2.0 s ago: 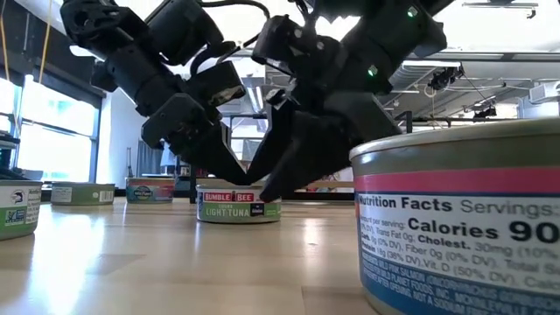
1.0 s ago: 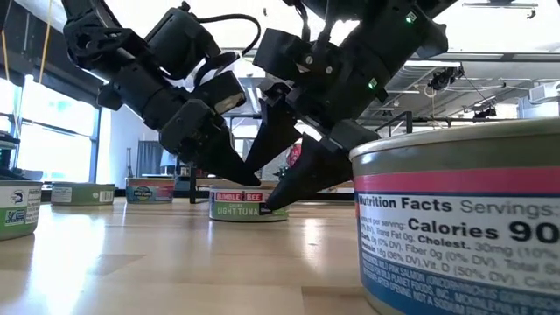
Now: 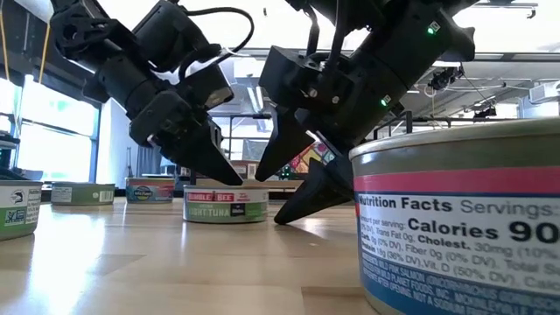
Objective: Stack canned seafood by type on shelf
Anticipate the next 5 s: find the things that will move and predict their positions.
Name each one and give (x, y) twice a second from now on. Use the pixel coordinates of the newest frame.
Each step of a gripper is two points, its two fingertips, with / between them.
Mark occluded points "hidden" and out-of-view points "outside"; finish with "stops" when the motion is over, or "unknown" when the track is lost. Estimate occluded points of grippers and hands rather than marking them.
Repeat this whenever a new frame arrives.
green Bumble Bee tuna can: (226, 204) (232, 202) (229, 202) (229, 202) (231, 201) (232, 188) (227, 177) (218, 176) (284, 140) (300, 148) (305, 154)
robot's left gripper: (235, 188)/(235, 188) (228, 197)/(228, 197) (234, 182)/(234, 182) (222, 184)/(222, 184) (221, 200)/(221, 200) (218, 204)/(218, 204) (213, 207)/(213, 207) (215, 205)/(215, 205) (210, 147)/(210, 147) (198, 124)/(198, 124) (198, 125)/(198, 125)
robot's right gripper: (281, 224)/(262, 184) (266, 218)/(250, 179) (257, 210)/(245, 173) (257, 211)/(244, 173) (250, 204)/(239, 167) (249, 202)/(240, 167) (245, 190)/(242, 162) (243, 186)/(242, 173) (303, 136)/(305, 127) (310, 153)/(311, 145) (312, 167)/(312, 158)

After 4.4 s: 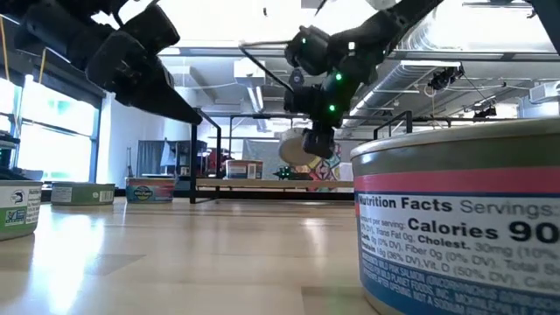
green Bumble Bee tuna can: (298, 147) (304, 153) (310, 159) (311, 165) (308, 171) (307, 173) stops
robot's left gripper: (199, 122)/(199, 122) (198, 125)/(198, 125) (198, 125)/(198, 125) (197, 126)/(197, 126) (196, 127)/(196, 127) (196, 127)/(196, 127) (196, 127)/(196, 127) (196, 127)/(196, 127) (185, 136)/(185, 136) (160, 128)/(160, 128) (175, 82)/(175, 82)
robot's right gripper: (308, 150)/(310, 142) (312, 167)/(312, 158) (315, 180)/(314, 169) (314, 180)/(314, 165) (298, 167)/(301, 155) (297, 150)/(301, 150) (303, 168)/(303, 168) (301, 166)/(301, 166) (280, 135)/(280, 135) (260, 136)/(260, 136) (393, 79)/(393, 79)

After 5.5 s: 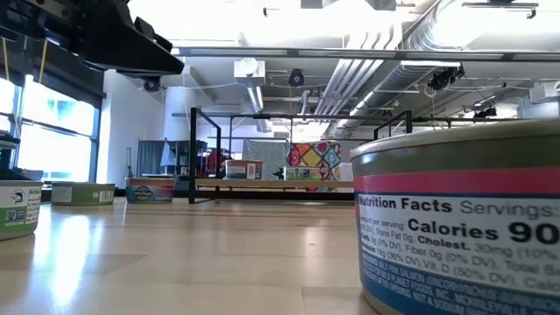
green albacore tuna can: hidden hidden (271, 205) (269, 205) (271, 204) (264, 204) (256, 204) (258, 204) stops
robot's left gripper: (179, 68)/(179, 68) (193, 72)/(193, 72) (229, 115)/(229, 115) (249, 163)/(249, 163) (254, 191)/(254, 191) (244, 200)/(244, 200) (252, 183)/(252, 183) (256, 186)/(256, 186) (258, 186)/(258, 186) (260, 177)/(260, 177) (254, 188)/(254, 188)
robot's right gripper: outside (463, 200)/(463, 200) (305, 196)/(305, 196) (262, 138)/(262, 138) (268, 142)/(268, 142) (267, 143)/(277, 143) (264, 140)/(279, 141) (269, 171)/(282, 164) (265, 177)/(278, 169) (264, 176)/(278, 169) (268, 182)/(274, 165)

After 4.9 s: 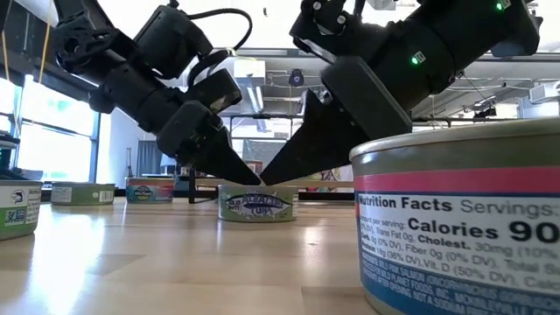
green albacore tuna can: (258, 203) (267, 203) (270, 202) (270, 198) (270, 190) (266, 181) (272, 172) (302, 164) (331, 155) (341, 157) (346, 161)
robot's left gripper: (254, 188)/(254, 188) (253, 206)/(253, 206) (255, 210)/(255, 210) (255, 210)/(255, 210) (255, 210)/(255, 210) (251, 215)/(251, 215) (246, 221)/(246, 221) (229, 166)/(229, 166) (220, 127)/(220, 127) stops
robot's right gripper: (266, 179)/(277, 168) (281, 200)/(274, 170) (287, 205)/(277, 173) (284, 205)/(274, 174) (278, 201)/(268, 170) (277, 196)/(266, 164) (267, 180)/(265, 165) (319, 126)/(321, 116) (336, 150)/(338, 142) (348, 166)/(346, 158) (359, 180)/(352, 166)

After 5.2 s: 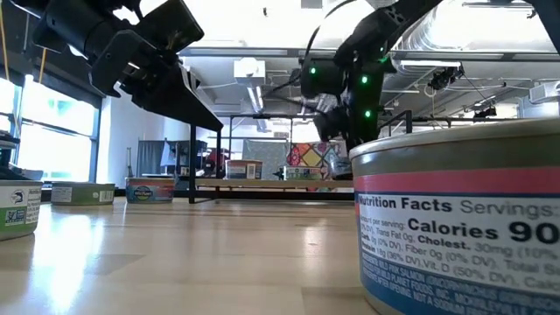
green albacore tuna can: (347, 162) (348, 164) (351, 171) (350, 172) (351, 172) (353, 172) stops
robot's left gripper: (218, 128)/(218, 128) (218, 129)/(218, 129) (217, 130)/(217, 130) (217, 130)/(217, 130) (217, 130)/(217, 130) (217, 131)/(217, 131) (217, 131)/(217, 131) (217, 130)/(217, 130) (213, 135)/(213, 135) (204, 136)/(204, 136) (213, 125)/(213, 125)
robot's right gripper: (358, 176)/(352, 163) (357, 169)/(356, 161) (361, 172)/(356, 161) (350, 155)/(352, 147) (351, 165)/(351, 165) (356, 168)/(356, 168) (346, 158)/(346, 158) (351, 168)/(351, 168) (323, 139)/(323, 139) (335, 142)/(335, 142) outside

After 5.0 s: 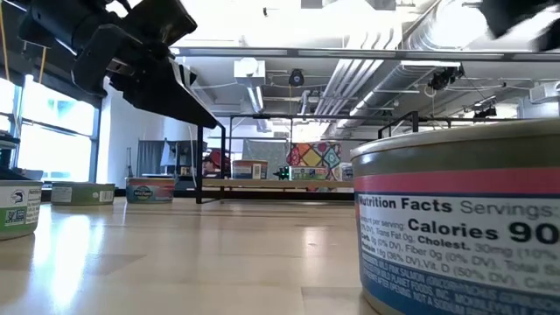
green Bumble Bee tuna can: hidden hidden hidden hidden hidden (347, 207) (318, 207) (318, 207) (303, 206) (291, 205) (286, 204)
robot's left gripper: (213, 125)/(213, 125) (215, 122)/(215, 122) (215, 122)/(215, 122) (215, 122)/(215, 122) (219, 117)/(219, 117) (229, 95)/(229, 95) (234, 102)/(234, 102) (248, 183)/(248, 183) (256, 200)/(256, 200) (230, 197)/(230, 197) (244, 211)/(244, 211)
robot's right gripper: outside outside outside outside (519, 215)/(519, 215) (332, 201)/(332, 201) (317, 128)/(318, 129) (375, 177)/(381, 182) (346, 213)/(357, 201) (343, 209)/(347, 197) (291, 214)/(308, 203)

